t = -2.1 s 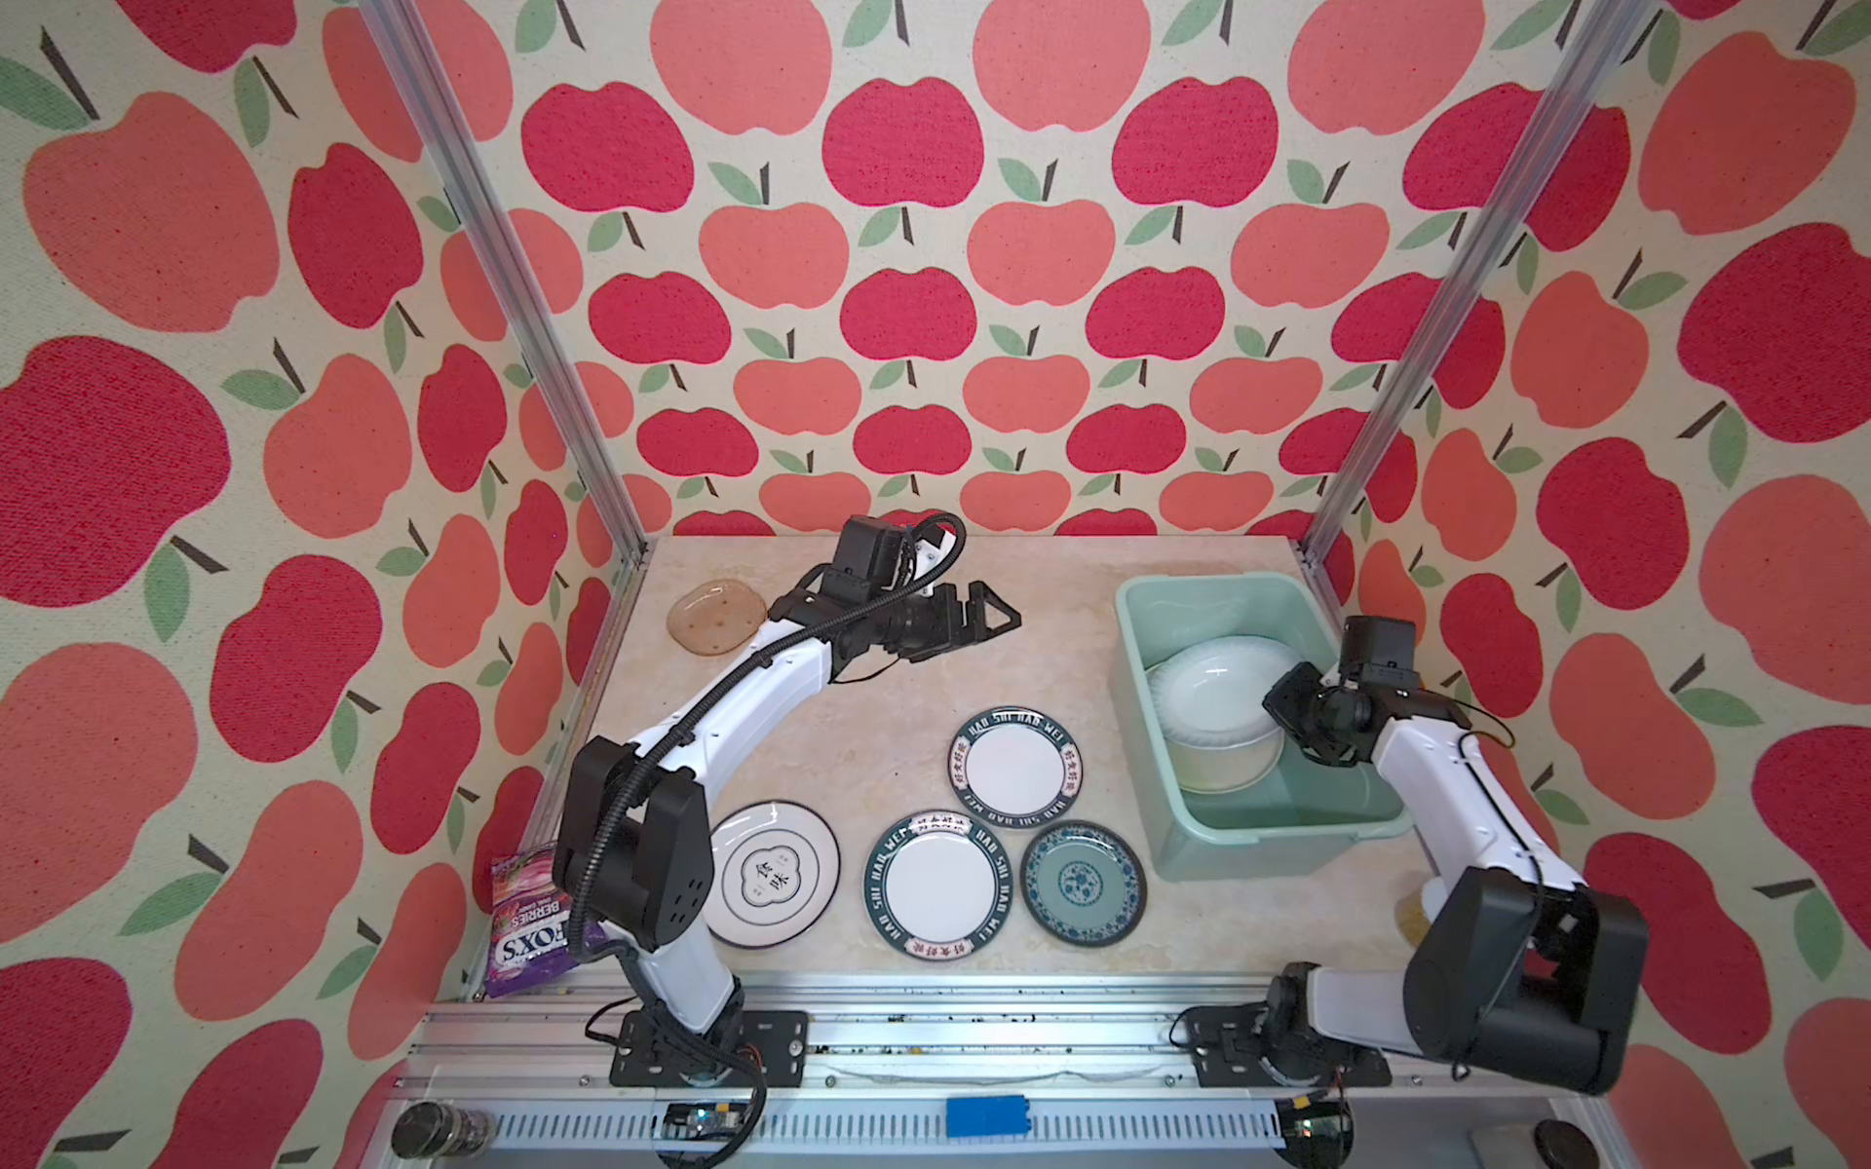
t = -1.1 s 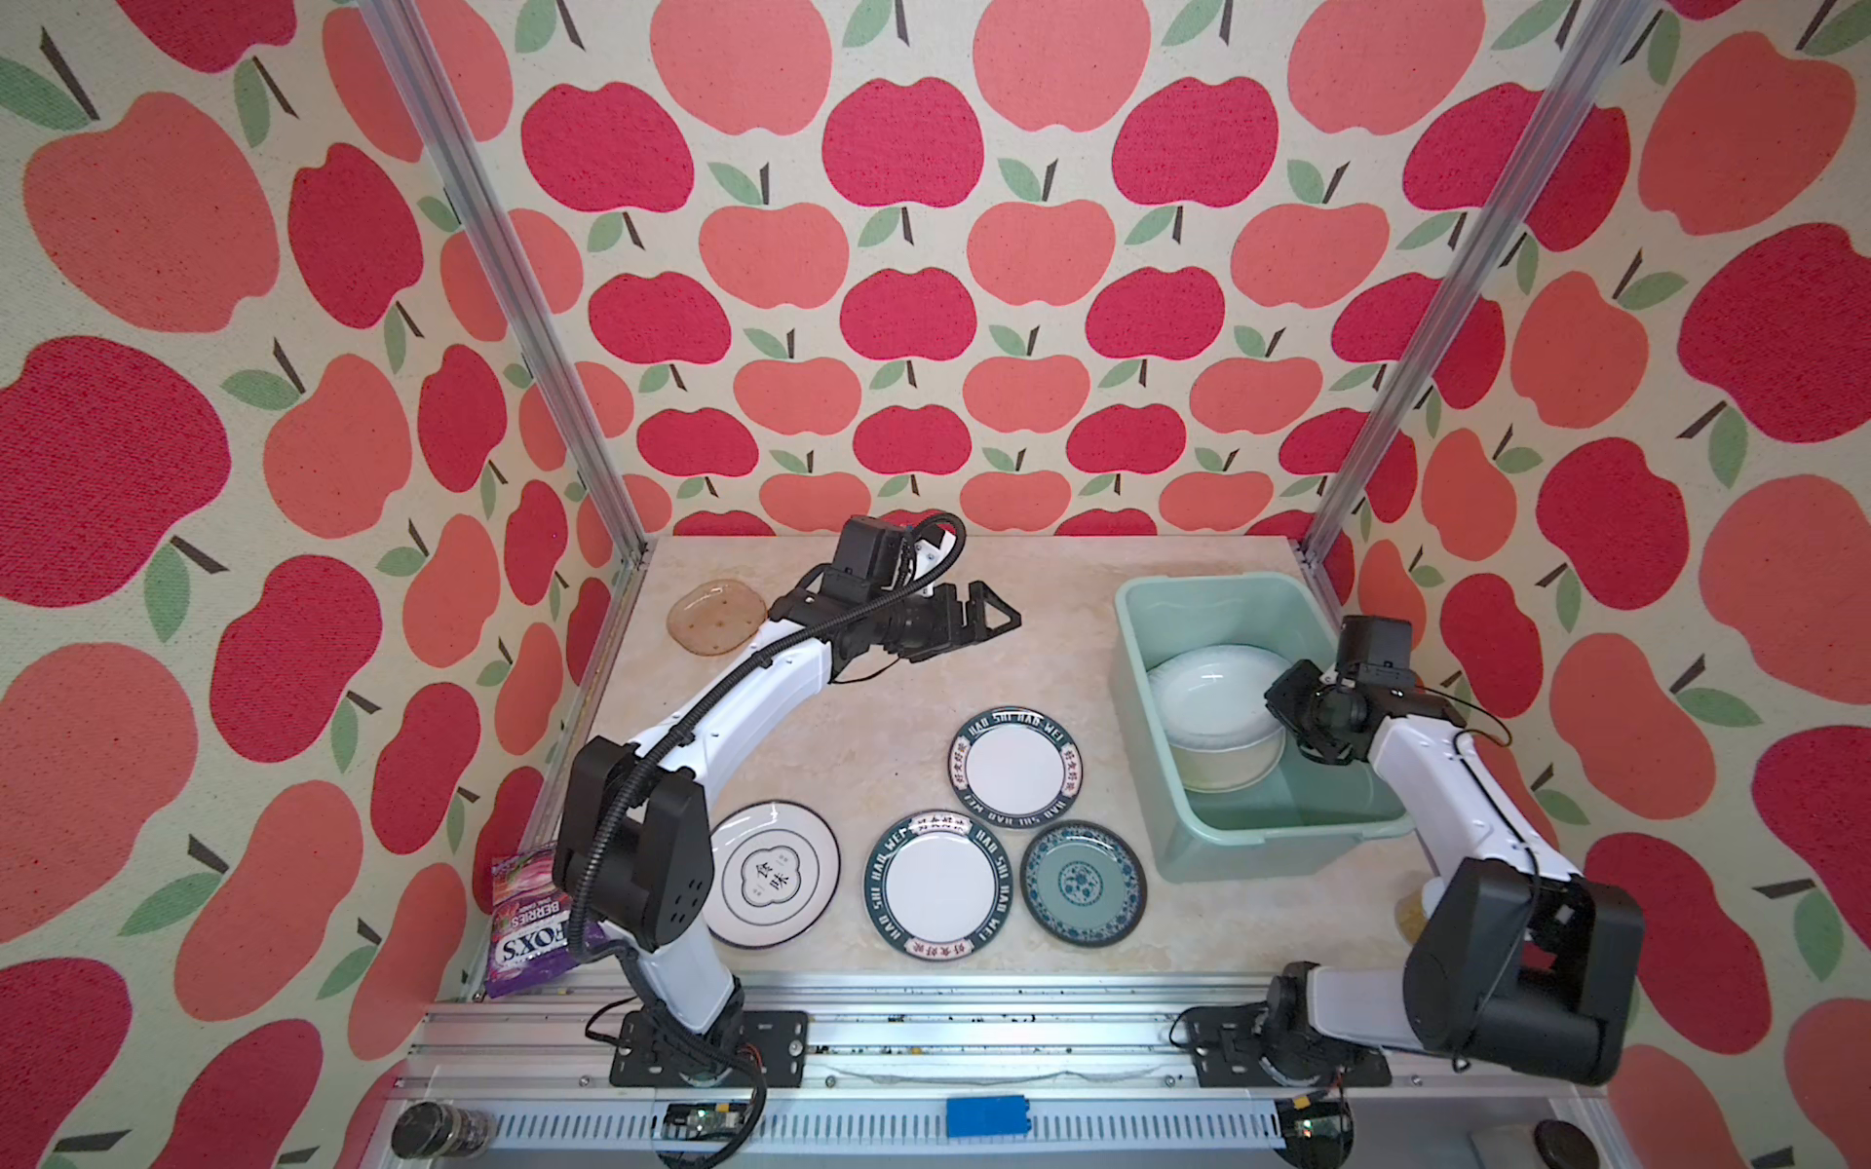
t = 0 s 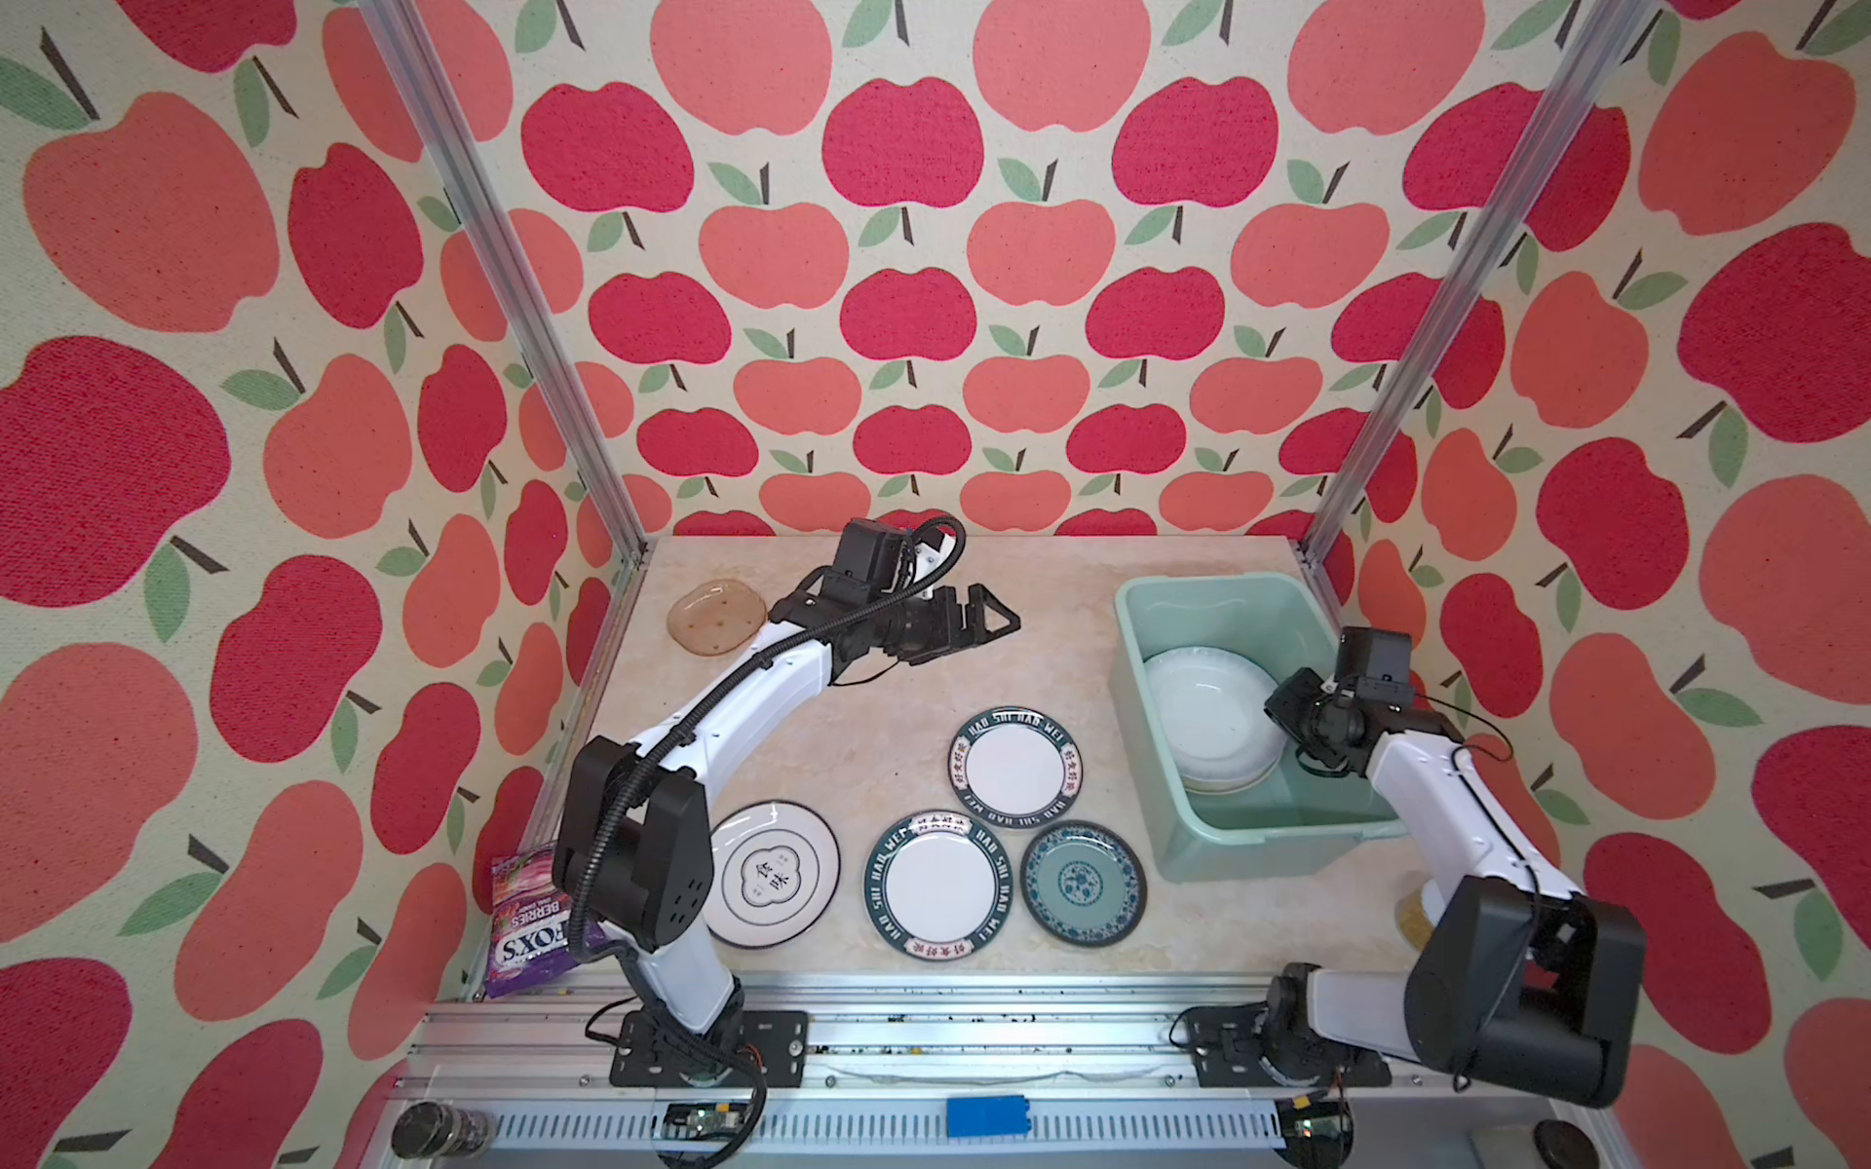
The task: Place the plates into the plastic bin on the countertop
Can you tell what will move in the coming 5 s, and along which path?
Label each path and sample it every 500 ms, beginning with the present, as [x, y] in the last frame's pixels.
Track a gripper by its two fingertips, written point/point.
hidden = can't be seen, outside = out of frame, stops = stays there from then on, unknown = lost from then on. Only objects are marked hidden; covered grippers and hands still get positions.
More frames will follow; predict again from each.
white plate with green lettered rim: [1014, 766] [1014, 766] [1014, 766] [1014, 766] [1014, 766] [1014, 766] [1014, 766] [1015, 766] [1016, 769] [1006, 768] [976, 750]
robot's left gripper: [968, 640]/[1018, 623] [952, 628]/[1002, 611] [822, 587]/[882, 566] [827, 698]/[892, 674] [881, 751]/[942, 749] [908, 764]/[959, 769] [931, 764]/[970, 771] [942, 758]/[966, 763] [956, 756]/[964, 757] [937, 743]/[940, 743] [858, 728]/[859, 728]
robot's right gripper: [1273, 705]/[1292, 724] [1253, 688]/[1277, 709] [1128, 609]/[1163, 629] [1021, 712]/[1067, 716] [1048, 733]/[1098, 736] [1053, 725]/[1104, 728] [1047, 726]/[1098, 729] [1053, 722]/[1104, 725] [1067, 725]/[1121, 727] [1068, 724]/[1121, 726] [1012, 711]/[1061, 716]

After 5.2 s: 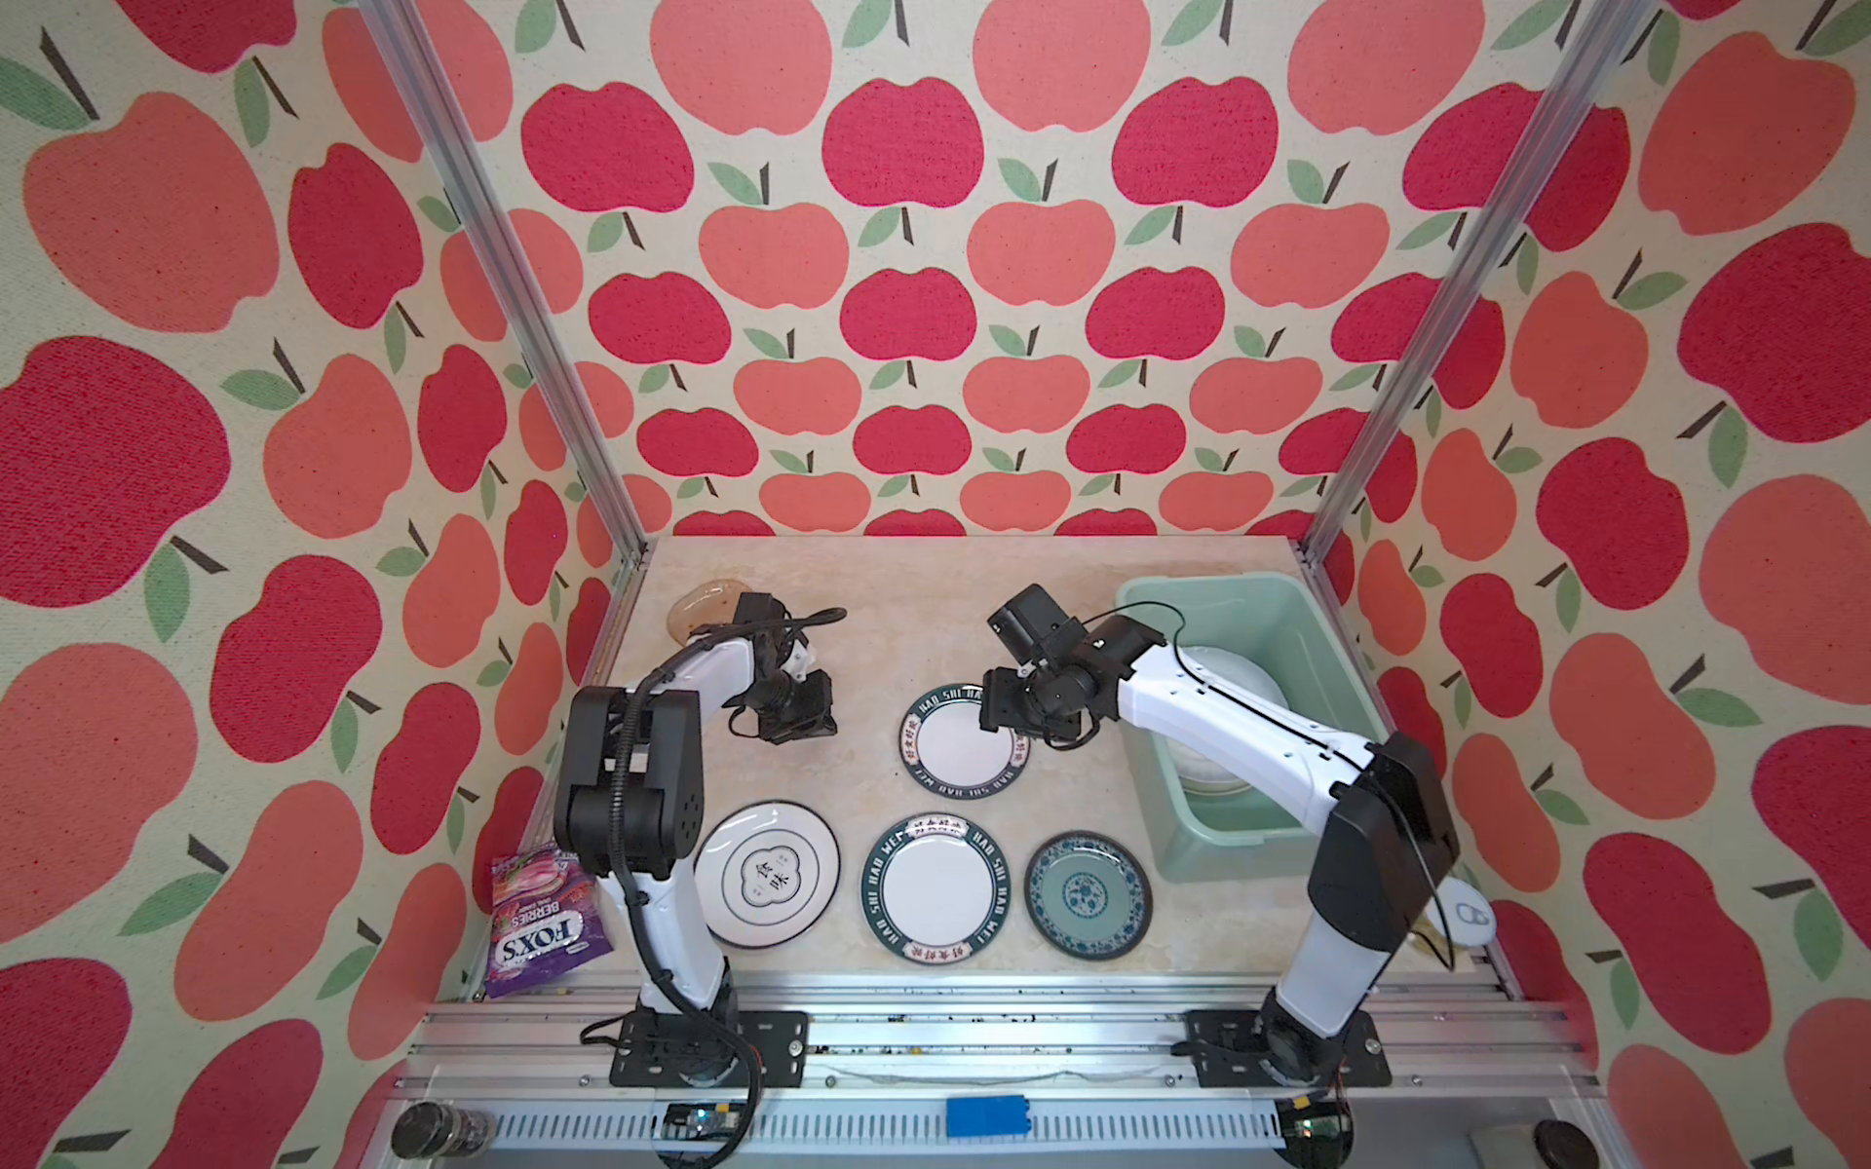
white plate with green lettered rim: [965, 742] [965, 742] [963, 741] [961, 738] [955, 729] [948, 720] [947, 705] [1014, 676] [1207, 646] [1244, 694] [1249, 699]
robot's left gripper: [835, 730]/[838, 729] [890, 710]/[923, 702] [900, 712]/[933, 704] [906, 710]/[935, 702] [900, 707]/[926, 699] [896, 703]/[922, 696] [883, 709]/[927, 692] [861, 632]/[911, 614] [917, 632]/[969, 623] [969, 662]/[1023, 662] [977, 664]/[1031, 665]
robot's right gripper: [983, 716]/[1031, 723] [1003, 762]/[1051, 777] [990, 763]/[1032, 784] [977, 746]/[1010, 769] [979, 743]/[998, 758] [980, 734]/[986, 738] [980, 724]/[983, 725] [1029, 679]/[1032, 681] [1286, 690]/[1289, 693] [1282, 724]/[1285, 728] [1288, 739]/[1289, 743]

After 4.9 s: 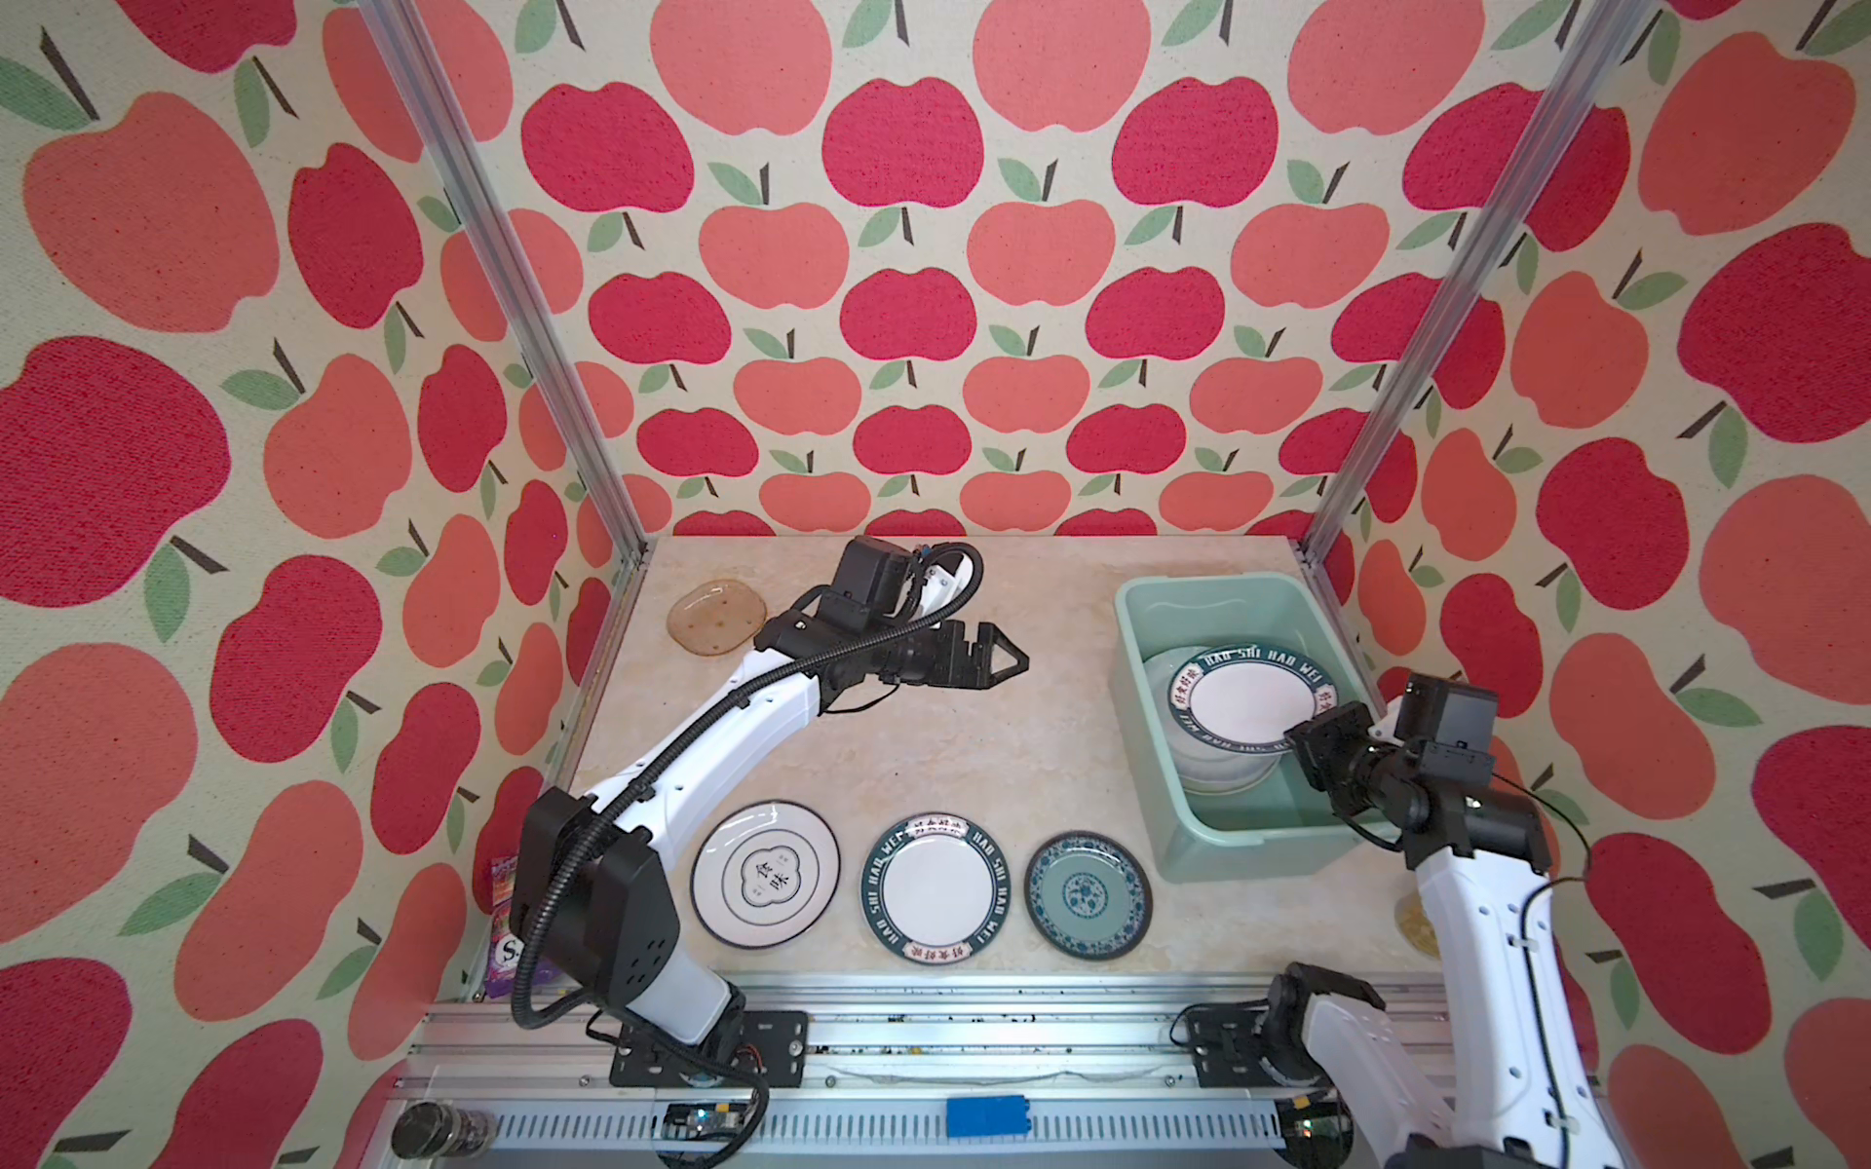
white plate with green lettered rim: [1251, 698] [1241, 703] [1241, 689] [1230, 694] [1213, 711] [1220, 714] stops
robot's left gripper: [973, 663]/[1027, 664] [986, 669]/[1041, 670] [987, 672]/[1042, 672] [989, 674]/[1044, 673] [988, 674]/[1044, 673] [988, 675]/[1043, 676] [985, 674]/[1040, 674] [982, 671]/[1037, 670] [953, 646]/[1011, 648] [847, 703]/[916, 691] [840, 795]/[912, 793]
robot's right gripper: [1289, 732]/[1291, 735] [1276, 741]/[1278, 745] [1275, 716]/[1276, 719] [1260, 714]/[1262, 717] [1241, 735]/[1243, 738] [1241, 727]/[1246, 734] [1235, 749]/[1246, 765] [1250, 736]/[1270, 767] [1248, 611]/[1275, 641] [1027, 702]/[1063, 711] [979, 824]/[1017, 812]

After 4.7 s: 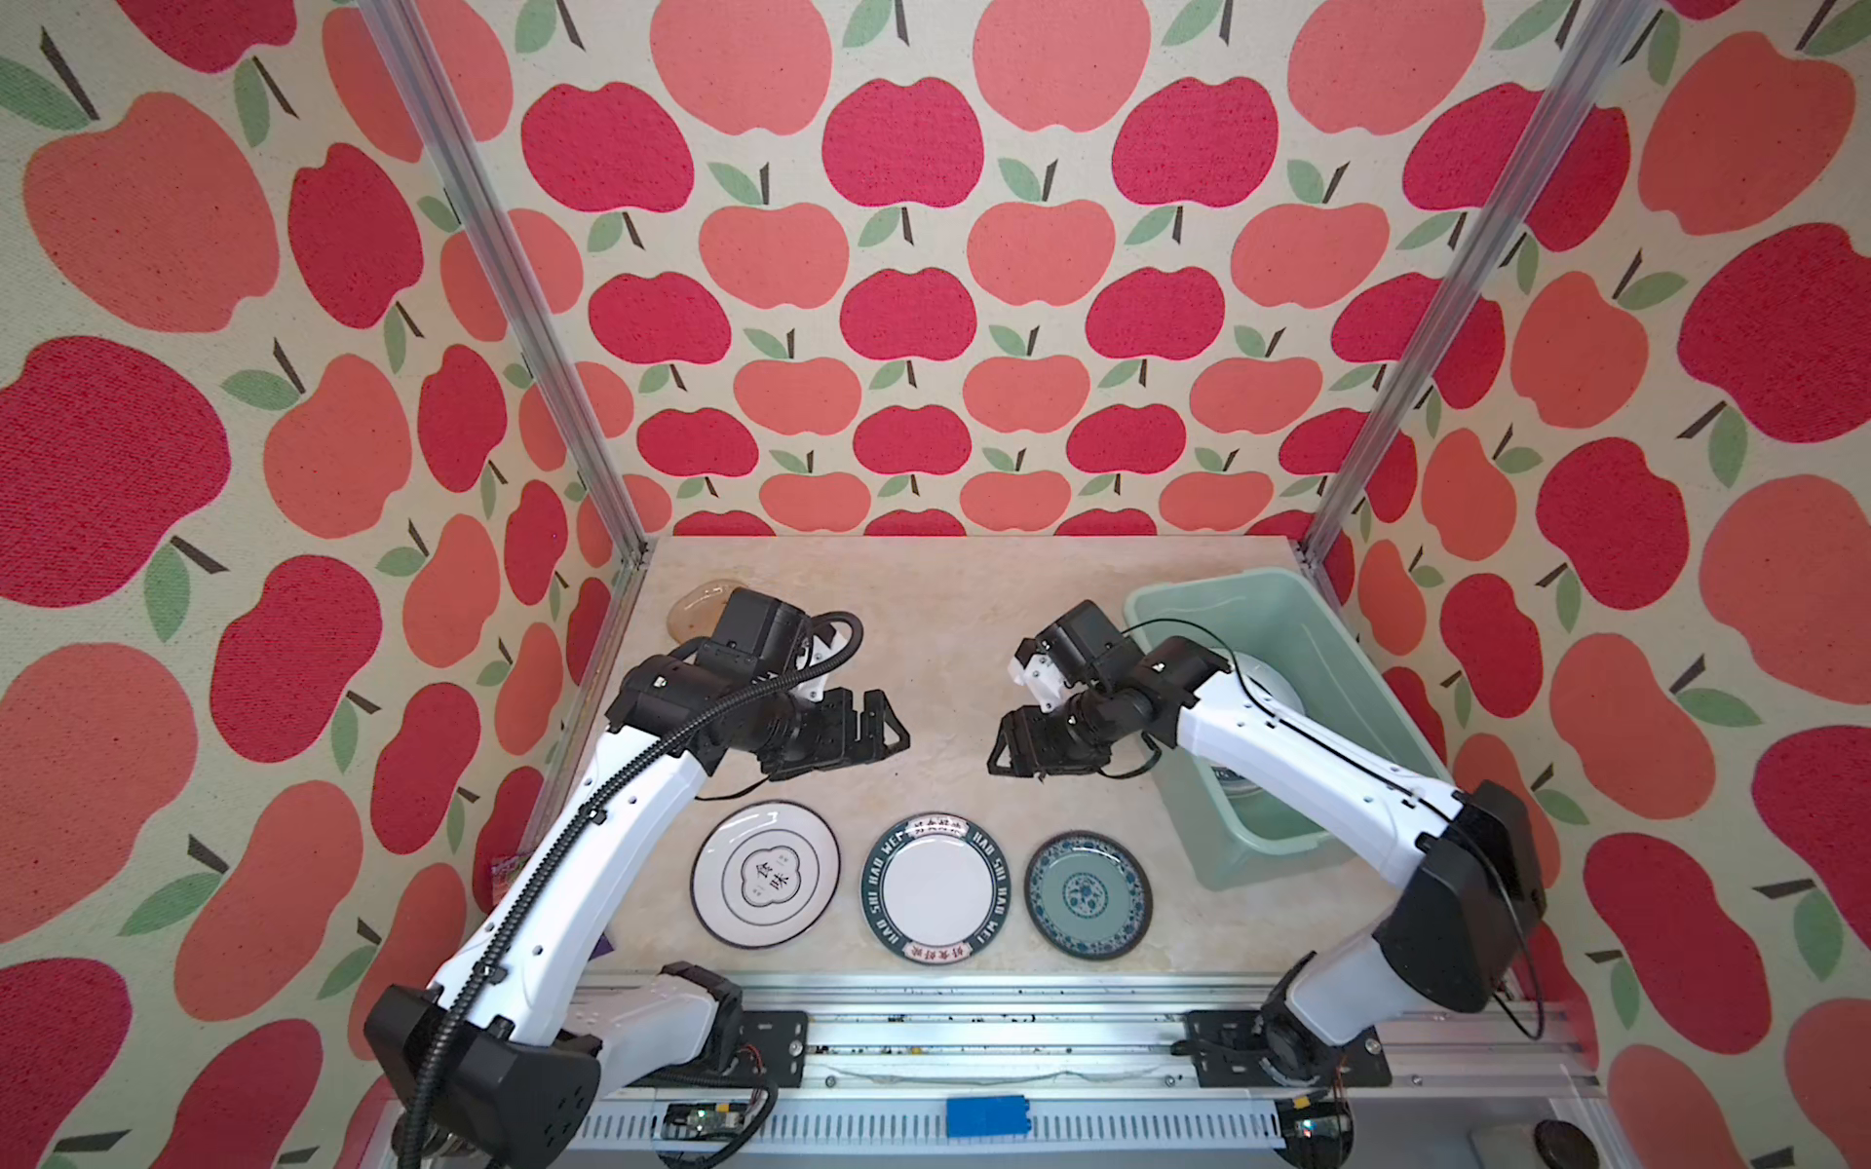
white plate with green lettered rim: [935, 888] [935, 888] [934, 890] [923, 893] [914, 883] [925, 856] [933, 801] [972, 703] [1067, 634] [1179, 617] [1254, 634]
robot's left gripper: [837, 757]/[908, 742] [841, 805]/[913, 808] [846, 792]/[917, 796] [847, 789]/[918, 794] [850, 787]/[921, 791] [854, 780]/[925, 784] [853, 746]/[921, 743] [856, 701]/[913, 678] [909, 655]/[959, 625] [976, 651]/[1039, 652] [1009, 676]/[1077, 702]
robot's right gripper: [991, 768]/[1032, 766] [978, 841]/[1015, 827] [965, 848]/[993, 834] [963, 853]/[975, 846] [960, 849]/[965, 847] [968, 812]/[971, 811] [983, 775]/[986, 775] [1029, 681]/[1032, 682] [1141, 647]/[1143, 648] [1253, 647]/[1254, 649] [1312, 681]/[1313, 684]

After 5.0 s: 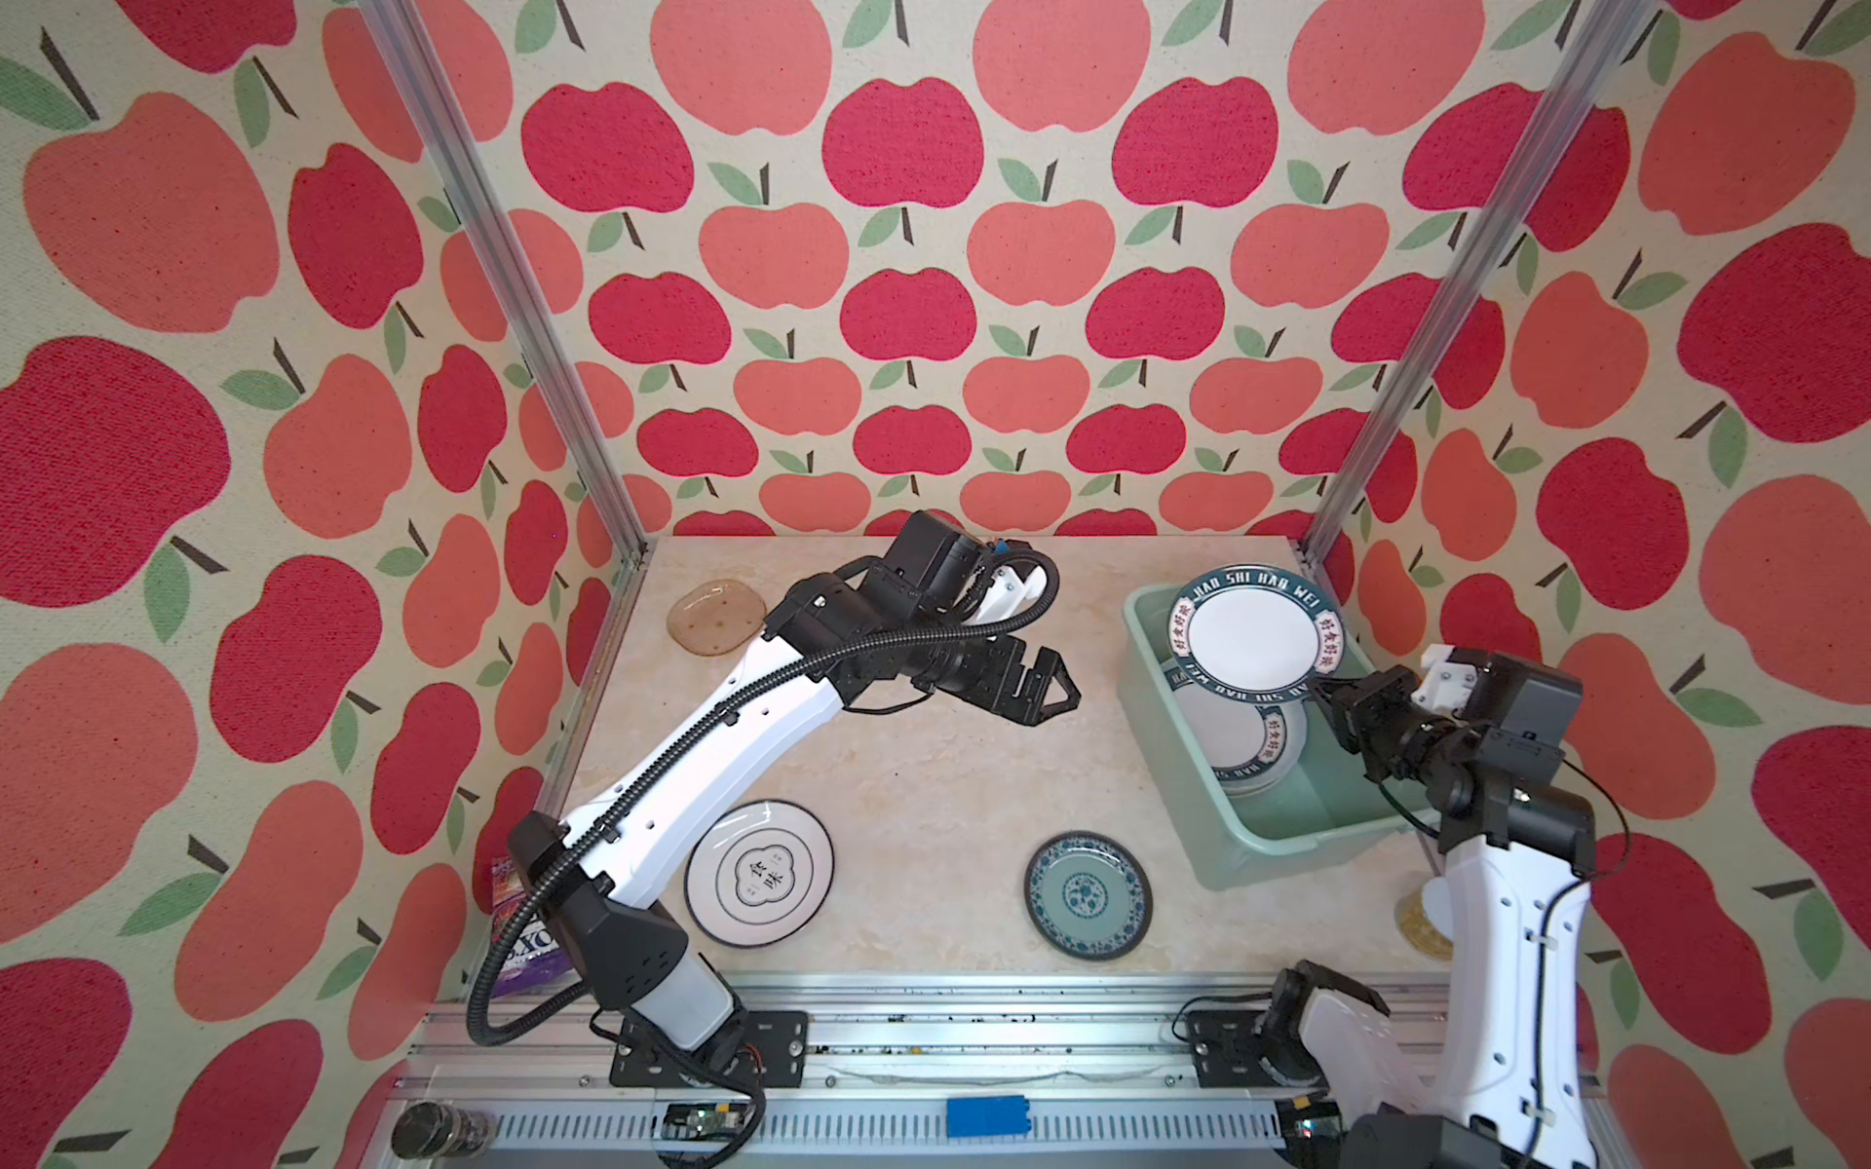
white plate with green lettered rim: [1254, 634] [1258, 667] [1260, 701] [1254, 719] [1252, 719] [1249, 717] [1245, 713] [1232, 716] stops
robot's left gripper: [1009, 676]/[1077, 702] [1013, 679]/[1081, 706] [1014, 680]/[1082, 706] [1016, 683]/[1084, 708] [1016, 683]/[1084, 708] [1016, 682]/[1084, 708] [1019, 680]/[1087, 705] [1019, 680]/[1087, 705] [986, 662]/[1058, 688] [805, 654]/[880, 644] [735, 755]/[794, 701]
robot's right gripper: [1312, 681]/[1313, 684] [1319, 702]/[1320, 705] [1318, 732]/[1319, 735] [1310, 742]/[1312, 745] [1304, 744]/[1306, 746] [1307, 734]/[1308, 736] [1307, 727]/[1313, 734] [1306, 725]/[1313, 734] [1286, 691]/[1318, 729] [1219, 600]/[1258, 628] [998, 636]/[1041, 642]

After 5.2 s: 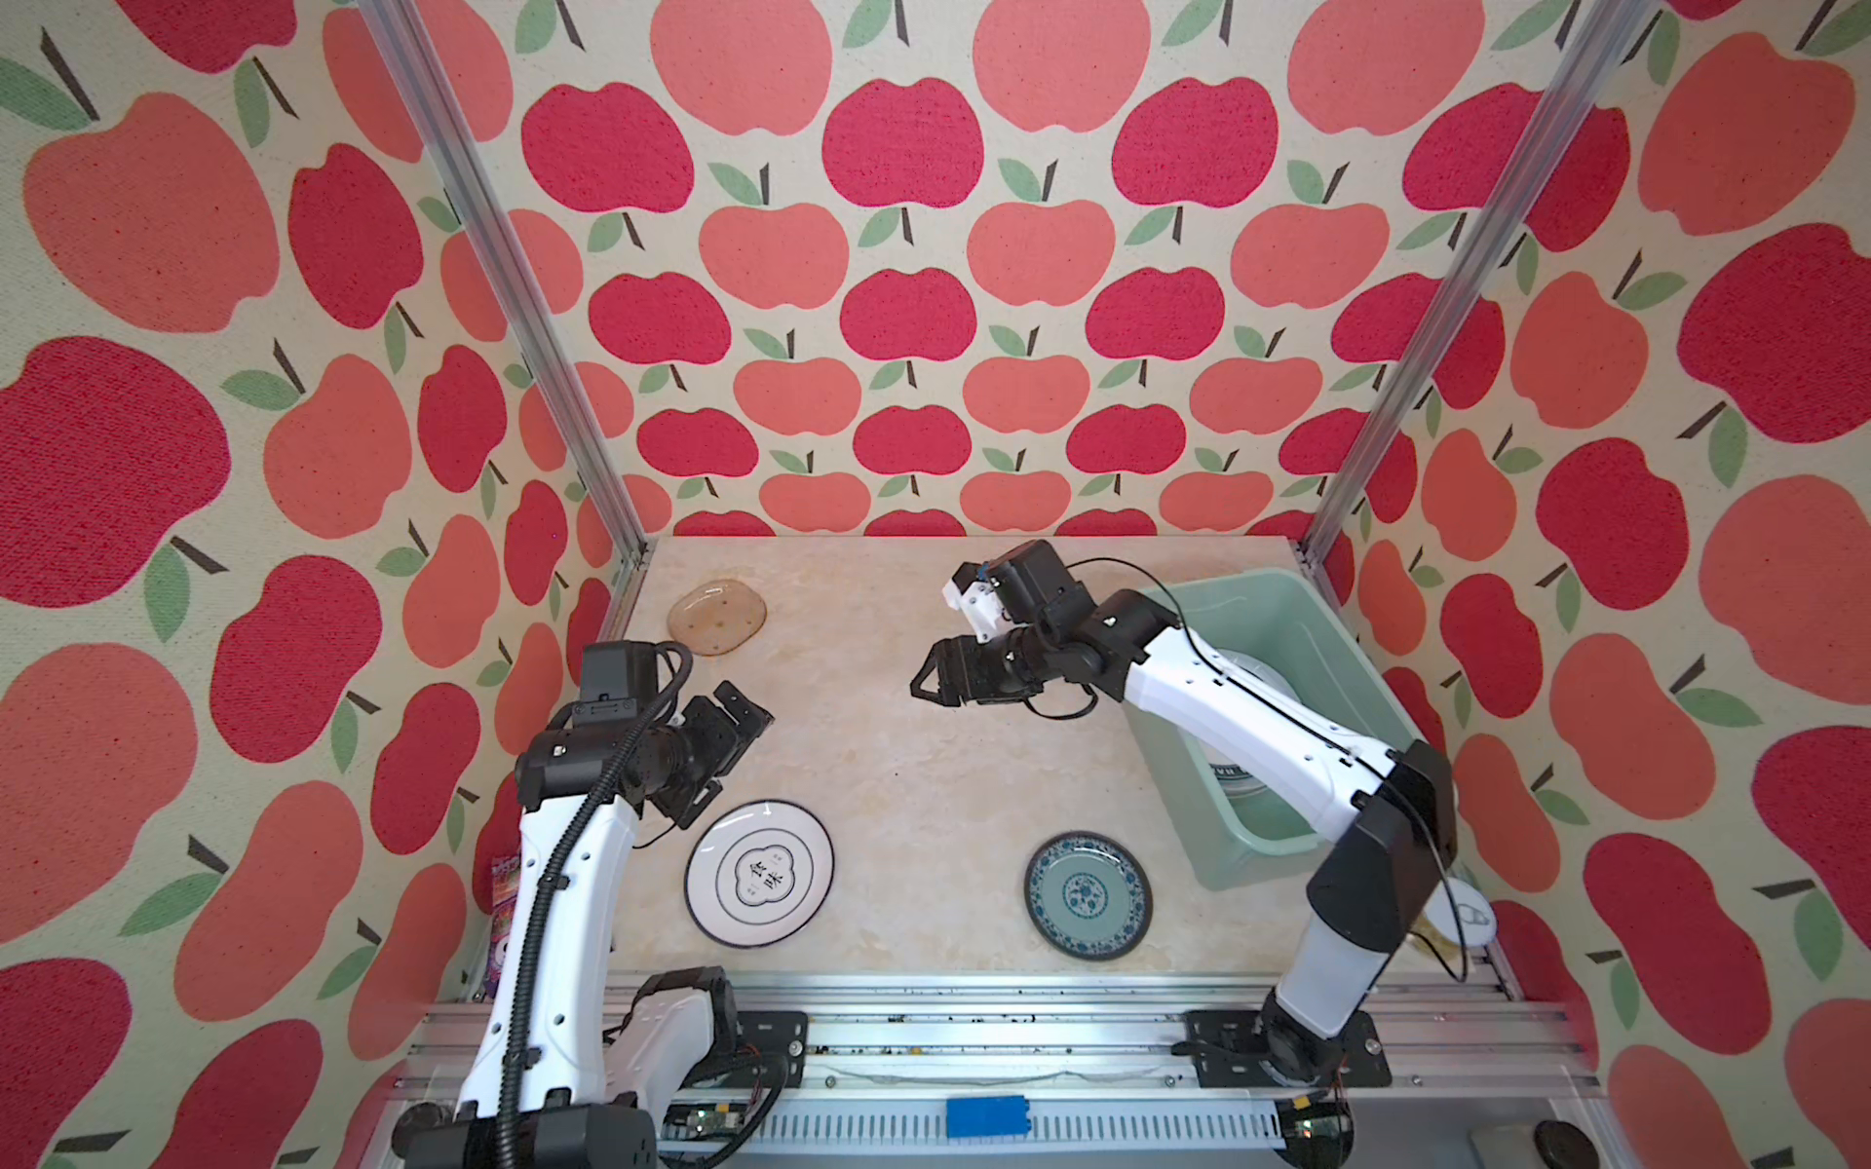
white plate with thin black rings: [760, 874] [760, 874] [760, 874] [760, 874] [751, 880] [757, 874] [798, 784] [859, 690] [1000, 617] [1134, 614] [1228, 635]
robot's left gripper: [719, 784]/[770, 718] [694, 848]/[734, 767] [699, 881]/[733, 795] [705, 881]/[737, 794] [709, 878]/[739, 792] [710, 866]/[740, 781] [742, 789]/[790, 724] [805, 719]/[872, 698] [922, 703]/[991, 753] [992, 699]/[1051, 774] [1000, 666]/[1068, 735]
robot's right gripper: [914, 688]/[956, 687] [813, 824]/[850, 808] [790, 833]/[825, 820] [795, 848]/[819, 841] [807, 846]/[812, 845] [814, 837]/[816, 837] [855, 763]/[858, 763] [921, 683]/[924, 684] [1064, 633]/[1066, 634] [1196, 643]/[1198, 646] [1299, 676]/[1301, 679]

